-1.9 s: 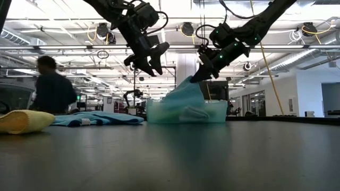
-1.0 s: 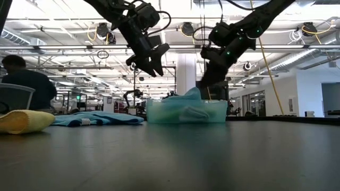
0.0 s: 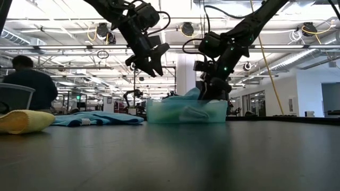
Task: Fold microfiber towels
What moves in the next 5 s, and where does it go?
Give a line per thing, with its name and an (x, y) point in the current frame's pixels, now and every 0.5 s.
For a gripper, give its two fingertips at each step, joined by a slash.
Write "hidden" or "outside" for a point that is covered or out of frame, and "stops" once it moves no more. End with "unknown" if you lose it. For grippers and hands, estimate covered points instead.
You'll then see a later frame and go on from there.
robot's left gripper: (156, 77)/(163, 75) (156, 77)/(163, 75) (156, 77)/(163, 75) (156, 77)/(163, 75) (156, 76)/(163, 75) (156, 76)/(163, 75) (156, 76)/(163, 75) (165, 77)/(172, 75) (184, 84)/(185, 84) (173, 111)/(173, 110) (180, 98)/(180, 98)
robot's right gripper: (200, 105)/(199, 103) (201, 105)/(200, 103) (203, 109)/(202, 107) (202, 104)/(202, 104) (209, 100)/(209, 100) (209, 101)/(209, 101) (211, 100)/(211, 98) (209, 70)/(211, 68) (207, 66)/(209, 66) stops

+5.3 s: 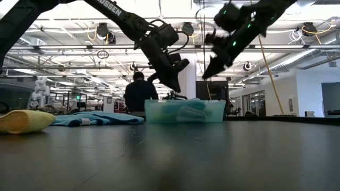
robot's left gripper: (181, 91)/(181, 91) (175, 97)/(175, 97) (172, 102)/(172, 102) (175, 102)/(175, 102) (175, 114)/(175, 114) (175, 86)/(175, 86) (117, 84)/(117, 84) (82, 105)/(88, 108) (95, 114)/(103, 115) (98, 106)/(103, 107) (100, 102)/(99, 105)
robot's right gripper: (203, 78)/(204, 78) (195, 96)/(195, 96) (200, 107)/(200, 107) (199, 95)/(199, 95) (197, 84)/(197, 84) (196, 84)/(196, 84) (194, 82)/(194, 82) stops

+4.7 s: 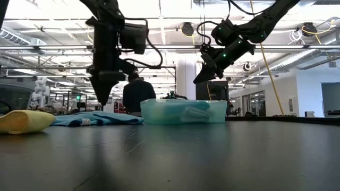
robot's left gripper: (101, 103)/(104, 105) (82, 110)/(79, 114) (92, 109)/(87, 114) (90, 119)/(85, 122) (100, 108)/(96, 113) (100, 105)/(97, 109) (98, 109)/(94, 112) (97, 110)/(94, 113) (100, 111)/(98, 114) stops

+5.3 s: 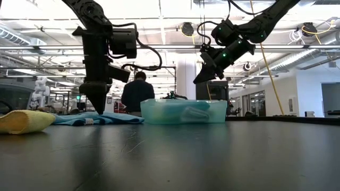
blue microfiber towel with white tag: (97, 118) (97, 118) (97, 118) (97, 118) (109, 110) (130, 95) (133, 89) (131, 86) (148, 68) (166, 50) (163, 52)
robot's left gripper: (103, 111)/(101, 114) (97, 115)/(96, 118) (96, 116)/(95, 119) (99, 116)/(99, 117) (113, 100)/(113, 100) (135, 61)/(135, 61) (132, 63)/(132, 63) (144, 36)/(144, 36) outside outside outside
robot's right gripper: (194, 82)/(194, 82) (194, 82)/(194, 82) (194, 82)/(194, 82) (194, 82)/(194, 82) (194, 82)/(194, 82) (194, 82)/(194, 82) (189, 80)/(189, 80) (186, 69)/(186, 69) (197, 23)/(197, 23) (200, 23)/(200, 23) (193, 51)/(194, 52)

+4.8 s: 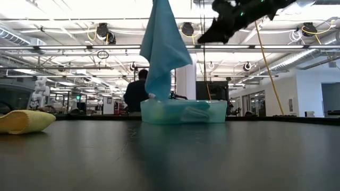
blue microfiber towel with white tag: (164, 51) (161, 53) (163, 55) (163, 56) (180, 50) (198, 46) (192, 57) (189, 67) (197, 68) (210, 75) (223, 84)
robot's left gripper: outside outside outside outside outside outside outside outside (139, 17)/(139, 17) (147, 10)/(147, 10) (141, 23)/(141, 23)
robot's right gripper: (197, 41)/(198, 42) (189, 60)/(192, 62) (188, 56)/(187, 61) (185, 51)/(183, 57) (203, 35)/(203, 35) outside outside (261, 20)/(261, 20) (267, 30)/(267, 30) (273, 31)/(273, 31) outside

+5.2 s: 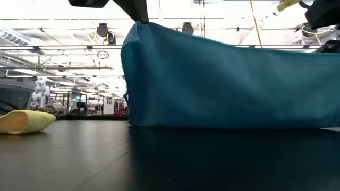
blue microfiber towel with white tag: (228, 88) (235, 97) (237, 106) (230, 112) (224, 114) (221, 114) (217, 115) (217, 121) (217, 123) stops
robot's left gripper: (143, 25)/(143, 25) (129, 47)/(129, 47) (146, 72)/(146, 72) (136, 82)/(136, 82) (139, 85)/(139, 85) (142, 86)/(142, 86) (132, 99)/(132, 99) (132, 98)/(136, 99) (132, 97)/(138, 99) (141, 106)/(147, 107) (121, 126)/(128, 127)
robot's right gripper: outside outside outside (328, 99)/(328, 99) (291, 99)/(291, 99) (281, 100)/(281, 100) (268, 98)/(268, 98) (270, 107)/(270, 107) (268, 98)/(267, 96) (309, 105)/(308, 105) (300, 112)/(300, 112)

